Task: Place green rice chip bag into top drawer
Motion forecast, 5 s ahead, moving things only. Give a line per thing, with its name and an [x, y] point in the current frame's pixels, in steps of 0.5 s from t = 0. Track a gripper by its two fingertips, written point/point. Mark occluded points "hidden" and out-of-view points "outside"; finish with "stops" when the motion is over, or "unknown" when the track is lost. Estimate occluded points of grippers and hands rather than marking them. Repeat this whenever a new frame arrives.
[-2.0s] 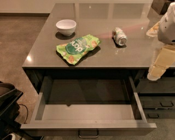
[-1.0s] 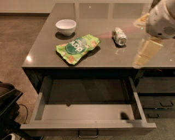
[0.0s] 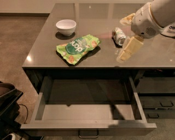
green rice chip bag: [78, 48] [78, 48] [78, 48] [78, 48] [78, 48] [78, 48] [78, 46] stops
robot gripper: [120, 22]/[119, 61] [113, 24]/[110, 62] [96, 26]/[94, 60] [97, 28]/[95, 62] [94, 27]/[91, 60] [86, 25]/[84, 57] [77, 21]/[78, 53] [76, 23]/[77, 54] [76, 27]/[77, 56] [75, 30]/[75, 54] [74, 34]/[74, 52]

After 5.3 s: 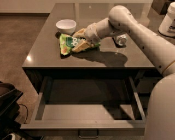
green rice chip bag: [78, 44] [79, 43] [79, 43] [79, 44] [82, 46] [82, 58] [82, 63] [82, 68] [83, 86] [85, 91] [86, 93]
robot gripper: [73, 36]/[73, 51] [73, 36]/[73, 48] [73, 36]/[73, 48] [74, 38]/[73, 49] [77, 39]/[75, 49] [77, 51]/[74, 61] [77, 56]/[74, 66] [78, 61]/[75, 71] [81, 77]/[77, 85] [85, 83]/[79, 90] [86, 85]/[81, 92]

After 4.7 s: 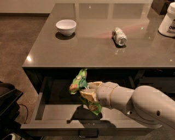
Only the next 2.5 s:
green rice chip bag: [86, 92] [86, 93] [86, 94] [84, 95] [78, 97] [73, 98]
robot gripper: [86, 84]/[80, 92] [86, 85]/[81, 92] [87, 86]/[81, 92] [90, 85]/[80, 95] [97, 81]/[77, 100] [101, 78]/[74, 104]

